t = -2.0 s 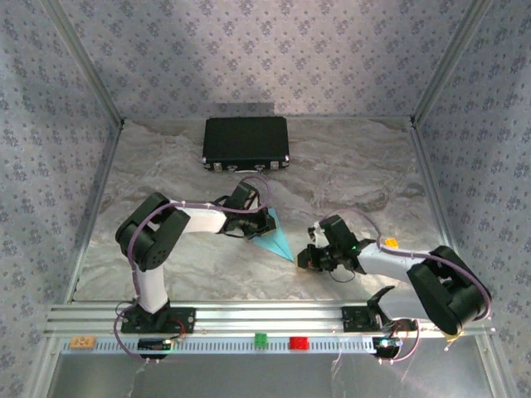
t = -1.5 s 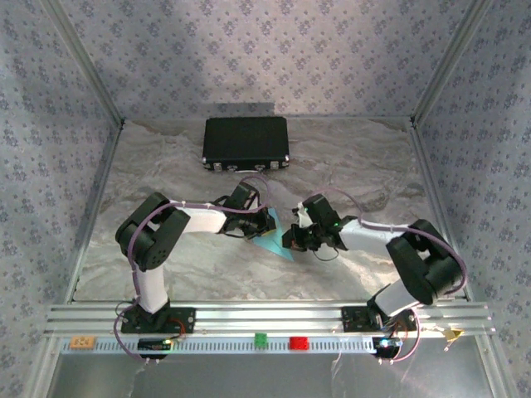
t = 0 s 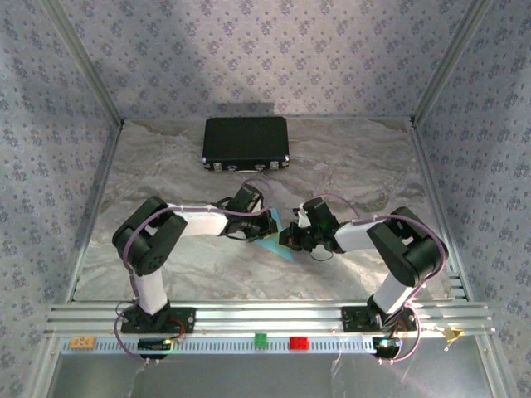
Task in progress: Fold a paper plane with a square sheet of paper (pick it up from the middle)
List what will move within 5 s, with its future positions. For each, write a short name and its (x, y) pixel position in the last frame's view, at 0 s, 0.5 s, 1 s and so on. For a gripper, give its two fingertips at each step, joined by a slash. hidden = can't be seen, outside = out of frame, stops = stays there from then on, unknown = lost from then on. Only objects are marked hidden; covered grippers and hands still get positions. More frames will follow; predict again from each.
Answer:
robot's left gripper: (276, 232)/(277, 231) (273, 231)/(273, 231) (262, 221)/(262, 221) (249, 211)/(249, 211) (246, 205)/(247, 204) (263, 220)/(264, 219) (249, 210)/(250, 209) (260, 211)/(262, 210) (267, 225)/(268, 224) stops

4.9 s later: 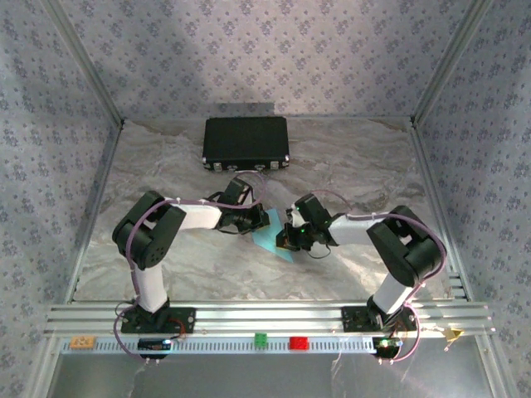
robot's left gripper: (267, 224)/(268, 224) (267, 224)/(268, 224) (267, 224)/(268, 224) (267, 224)/(268, 224) (267, 224)/(268, 224) (267, 224)/(268, 224) (267, 224)/(268, 224) (267, 224)/(268, 224) (269, 225)/(271, 224) (276, 235)/(276, 235) (265, 223)/(265, 223)
robot's right gripper: (276, 245)/(276, 245) (269, 235)/(269, 236) (276, 244)/(276, 244) (288, 254)/(288, 254) (295, 262)/(295, 262) (286, 250)/(287, 251) (292, 257)/(292, 257) (282, 247)/(282, 247) stops

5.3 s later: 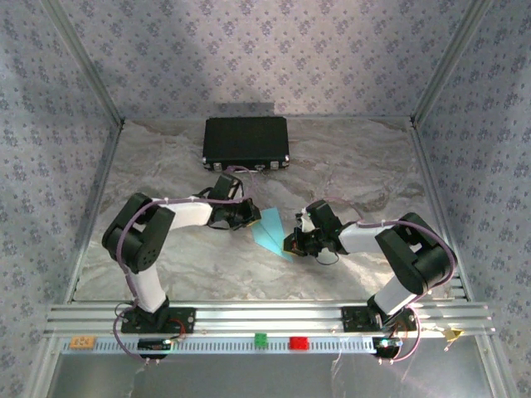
robot's left gripper: (259, 219)/(260, 218) (274, 232)/(275, 231) (275, 232)/(276, 231) (276, 232)/(276, 232) (276, 231)/(276, 231) (276, 231)/(276, 231) (276, 231)/(276, 231) (276, 231)/(276, 231) (276, 231)/(276, 231) (273, 221)/(273, 221) (272, 224)/(272, 223)
robot's right gripper: (284, 249)/(284, 249) (284, 249)/(284, 249) (286, 251)/(286, 251) (292, 260)/(293, 260) (301, 257)/(302, 258) (300, 255)/(304, 257) (297, 252)/(302, 255) (293, 257)/(299, 260) stops

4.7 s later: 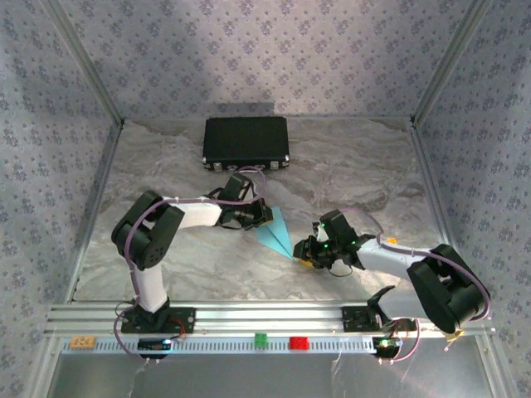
light blue folded paper: (274, 234) (274, 234) (274, 234) (274, 234) (274, 233) (275, 233) (275, 232) (280, 223) (286, 219) (292, 217) (298, 214)
robot's left gripper: (272, 220)/(273, 219) (272, 224)/(272, 223) (272, 224)/(272, 223) (272, 224)/(272, 223) (272, 224)/(272, 223) (272, 224)/(272, 223) (267, 218)/(272, 215) (254, 207)/(261, 204) (238, 205)/(252, 201) (217, 205)/(241, 197) (199, 204)/(223, 195)
robot's right gripper: (293, 255)/(300, 259) (293, 255)/(299, 260) (291, 256)/(298, 261) (289, 251)/(294, 256) (286, 245)/(292, 249) (287, 245)/(290, 247) (289, 246)/(290, 247) (293, 239)/(293, 239) (308, 234)/(308, 234) (316, 230)/(316, 230) (305, 238)/(305, 237)

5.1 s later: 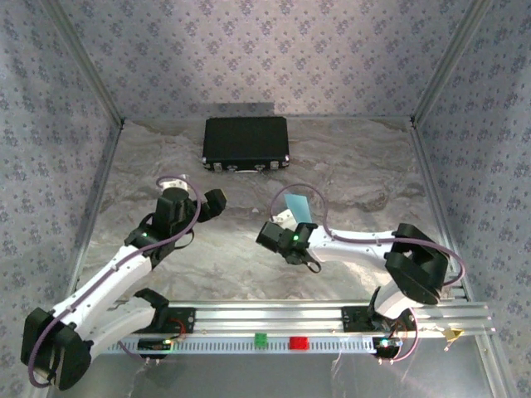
light blue folded paper: (300, 214) (295, 218) (290, 223) (285, 227) (282, 228) (280, 229) (280, 230) stops
robot's left gripper: (196, 204)/(220, 195) (195, 208)/(219, 198) (216, 214)/(227, 209) (225, 218)/(231, 215) (243, 217)/(245, 216) (271, 218)/(271, 218) (276, 224)/(276, 224) (275, 230)/(275, 230) (275, 231)/(275, 231) (275, 224)/(275, 223) (276, 237)/(276, 237)
robot's right gripper: (299, 240)/(300, 240) (275, 247)/(285, 243) (284, 241)/(285, 241) (282, 242)/(283, 242) (274, 240)/(276, 241) (299, 233)/(300, 234) (300, 235)/(303, 238) (295, 234)/(301, 239) (295, 238)/(298, 240) stops

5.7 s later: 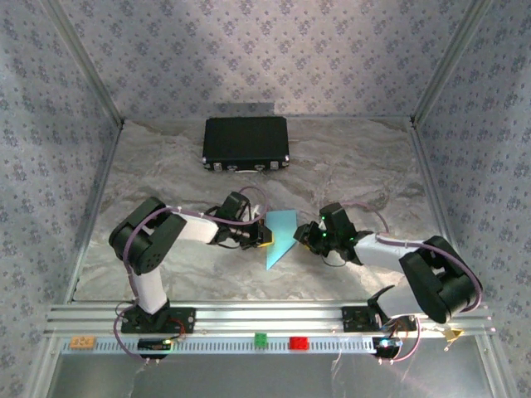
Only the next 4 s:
robot's right gripper: (295, 236)/(300, 241) (292, 234)/(297, 238) (290, 228)/(294, 232) (288, 226)/(292, 230) (290, 228)/(291, 229) (294, 231)/(294, 232) (289, 229)/(292, 232) (287, 228)/(290, 231) (292, 228)/(292, 228)

